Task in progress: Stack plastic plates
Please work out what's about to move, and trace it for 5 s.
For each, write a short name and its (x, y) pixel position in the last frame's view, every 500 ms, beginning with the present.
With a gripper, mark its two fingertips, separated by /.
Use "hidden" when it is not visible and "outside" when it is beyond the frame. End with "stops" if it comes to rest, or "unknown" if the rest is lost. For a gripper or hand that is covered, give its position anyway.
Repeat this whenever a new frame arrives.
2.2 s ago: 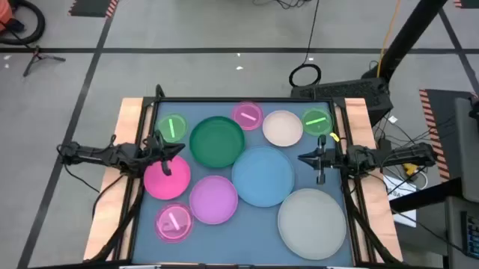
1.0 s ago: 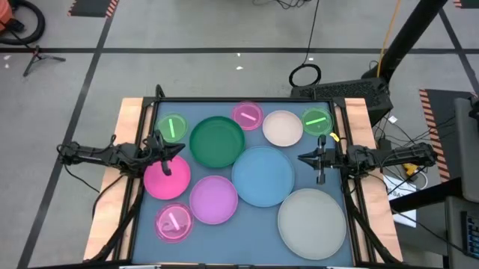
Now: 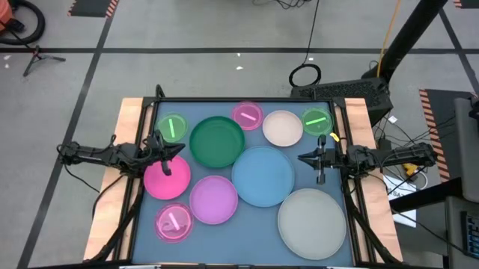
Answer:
robot's left gripper: (185, 145)/(185, 146) (185, 145)/(185, 146) (173, 133)/(173, 133) (168, 130)/(168, 131) (179, 139)/(179, 139) (176, 140)/(176, 141) (171, 131)/(171, 132) (164, 123)/(164, 123) (163, 121)/(163, 121) (166, 123)/(167, 123) (167, 123)/(167, 123)
robot's right gripper: (298, 158)/(298, 157) (298, 157)/(298, 156) (298, 153)/(298, 151) (288, 146)/(288, 145) (269, 145)/(269, 144) (258, 165)/(258, 164) (263, 163)/(264, 163) (277, 174)/(277, 173) (282, 178)/(282, 178) (303, 186)/(303, 181) (310, 192)/(311, 184)

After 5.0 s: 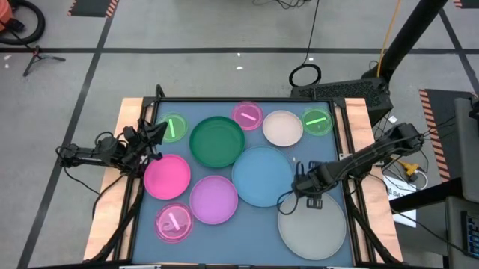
large gray plate: (312, 224) (312, 224) (312, 223) (308, 220) (297, 212) (277, 190) (268, 176) (266, 173) stops
robot's left gripper: (167, 123)/(167, 123) (168, 123)/(168, 124) (168, 124)/(168, 124) (168, 124)/(169, 125) (168, 124)/(169, 124) (166, 122)/(166, 123) (165, 122)/(166, 123) (165, 122)/(166, 123) (167, 123)/(167, 123) (176, 131)/(176, 132) (191, 136)/(191, 137)
robot's right gripper: (310, 192)/(311, 184) (308, 193)/(308, 187) (312, 188)/(312, 188) (318, 185)/(318, 184) (306, 183)/(306, 183) (290, 160)/(290, 160) (287, 151)/(287, 151) (284, 148)/(284, 147) (278, 144)/(280, 142) (267, 152)/(266, 149) (277, 149)/(277, 147)

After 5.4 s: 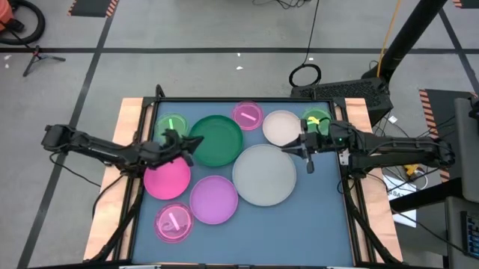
robot's left gripper: (205, 137)/(206, 138) (209, 135)/(210, 136) (205, 117)/(205, 117) (205, 113)/(205, 114) (206, 112)/(206, 113) (207, 113)/(207, 114) (207, 113)/(208, 114) (211, 114)/(211, 115) (213, 116)/(213, 116) (209, 115)/(210, 118) (201, 111)/(206, 116)
robot's right gripper: (282, 150)/(282, 147) (284, 153)/(283, 151) (287, 156)/(286, 154) (298, 152)/(298, 151) (293, 160)/(294, 159) (291, 161)/(292, 160) (292, 157)/(293, 155) (292, 156)/(293, 154) (291, 148)/(292, 146) stops

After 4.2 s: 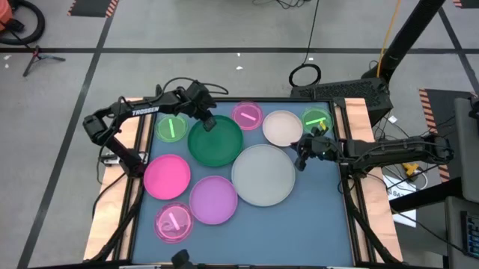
dark green plate: (216, 140) (216, 140) (216, 140) (216, 140) (216, 140) (217, 140) (218, 138) (225, 144) (238, 156) (249, 162) (254, 165)
robot's left gripper: (213, 116)/(213, 116) (204, 111)/(207, 116) (202, 113)/(206, 119) (202, 117)/(207, 122) (203, 117)/(206, 121) (203, 120)/(204, 121) (203, 119)/(203, 120) (204, 110)/(204, 111) (224, 128)/(225, 129) (237, 137)/(237, 138) (238, 138)/(239, 138)

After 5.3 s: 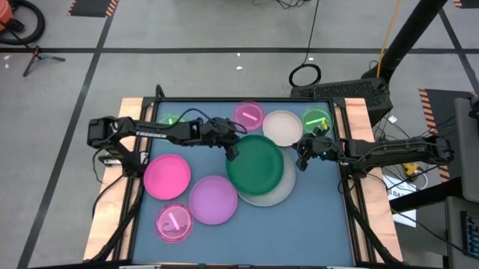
dark green plate: (254, 165) (263, 174) stops
robot's left gripper: (239, 138)/(241, 140) (234, 139)/(236, 144) (220, 132)/(222, 138) (210, 151)/(211, 157) (210, 171)/(211, 177) (212, 171)/(213, 177) (212, 173)/(213, 179) (210, 174)/(211, 179) (208, 176)/(209, 180) (210, 177)/(210, 178) (210, 171)/(210, 171)
robot's right gripper: (291, 146)/(292, 145) (292, 145)/(293, 144) (291, 143)/(292, 142) (285, 140)/(286, 138) (282, 137)/(282, 136) stops

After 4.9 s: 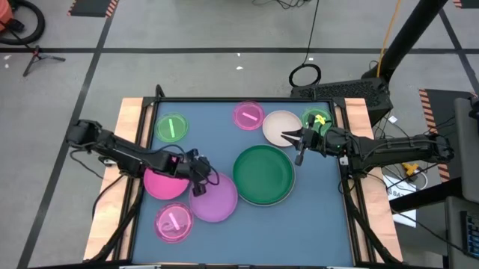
purple plate: (213, 197) (220, 179) (235, 164) (243, 161) (247, 164) (250, 168) (253, 171) (255, 173) stops
robot's left gripper: (210, 173)/(211, 174) (213, 153)/(213, 154) (223, 143)/(223, 143) (230, 140)/(230, 140) (233, 143)/(233, 144) (238, 145)/(239, 146) (238, 145)/(239, 147) (225, 150)/(226, 152) (206, 172)/(206, 175) (190, 176)/(193, 184) (184, 186)/(187, 194)

